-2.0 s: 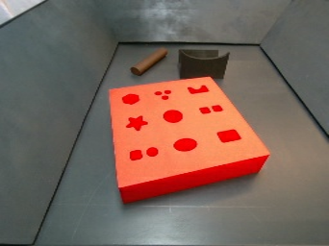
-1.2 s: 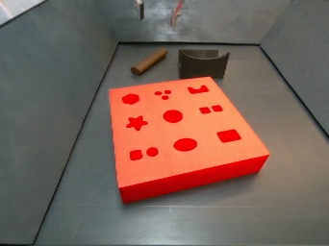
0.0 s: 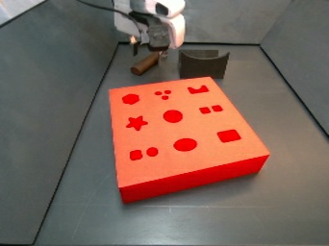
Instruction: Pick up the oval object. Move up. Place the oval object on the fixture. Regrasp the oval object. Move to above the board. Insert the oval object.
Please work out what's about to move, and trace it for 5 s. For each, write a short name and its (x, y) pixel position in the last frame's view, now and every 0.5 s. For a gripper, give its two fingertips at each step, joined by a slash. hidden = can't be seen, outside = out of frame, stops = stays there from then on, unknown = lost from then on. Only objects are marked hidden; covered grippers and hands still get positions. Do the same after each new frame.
brown oval peg: (149, 62) (149, 62) (149, 62) (149, 62) (148, 62) (146, 62) (145, 56) (146, 47) (146, 37) (145, 22) (137, 2)
gripper: (161, 65)/(138, 57) (158, 68)/(136, 59) (156, 67)/(135, 59) (156, 68)/(135, 60) (150, 65)/(140, 62) (150, 66)/(140, 63) (150, 65)/(140, 62) (151, 57)/(141, 54) (151, 43)/(141, 41) (151, 26)/(140, 23) (150, 4)/(138, 2)

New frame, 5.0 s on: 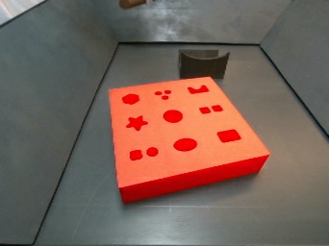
brown oval peg: (137, 2) (136, 1) hidden hidden (198, 3) (203, 5) (205, 16) (205, 32) (205, 44) (205, 53) (205, 55)
gripper: (150, 4)/(138, 2) outside outside outside (203, 3)/(187, 4) (216, 6)/(199, 8) (218, 7)/(201, 8) (214, 32)/(199, 32) (213, 52)/(199, 52) (219, 53)/(193, 52) (227, 36)/(194, 35)

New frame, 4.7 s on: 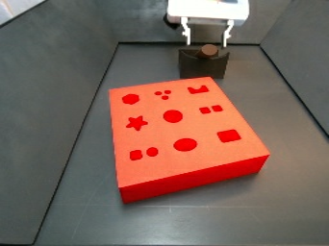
gripper: (223, 50)/(192, 48) (229, 25)/(195, 23) (223, 13)/(188, 10) (205, 12)/(169, 9) (182, 29)/(147, 26) (176, 57)/(145, 47) (173, 59)/(150, 43) (171, 60)/(156, 36) (168, 60)/(162, 29) (161, 60)/(164, 26) (159, 59)/(163, 26)

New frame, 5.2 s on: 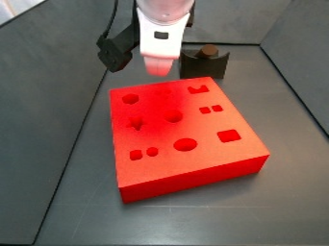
brown oval peg: (205, 55) (205, 55) hidden hidden hidden hidden hidden hidden hidden (149, 4) (145, 7)
gripper: (160, 59)/(163, 26) (170, 59)/(170, 25) (187, 59)/(187, 25) (199, 60)/(200, 26) (206, 50)/(207, 35) (203, 23)/(203, 6) outside outside outside outside outside

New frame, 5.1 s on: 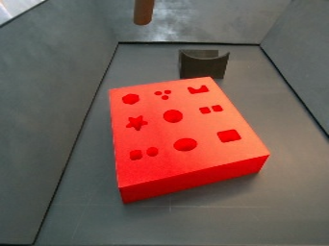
brown oval peg: (144, 8) (147, 11) (153, 13) (156, 16) (157, 23) (158, 30) (158, 46) (159, 92) (181, 86) (190, 90) (198, 89)
gripper: outside outside outside outside outside outside (162, 24)/(151, 16) (157, 80)/(154, 65) (179, 70)/(176, 57) (193, 77)/(188, 63) (202, 77)/(196, 63)

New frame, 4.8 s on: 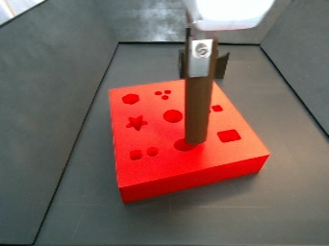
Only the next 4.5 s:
brown oval peg: (199, 88) (197, 91) (194, 93) (192, 96) (189, 96) (185, 98) (183, 98) (182, 99) (180, 97) (177, 95)
gripper: (201, 76)/(195, 62) (198, 79)/(192, 64) (196, 79)/(191, 65) (194, 86)/(189, 71) (190, 87)/(185, 72) (179, 89)/(177, 73) (178, 90)/(175, 74) (171, 94)/(177, 77) (169, 92)/(175, 76) (161, 85)/(171, 71)

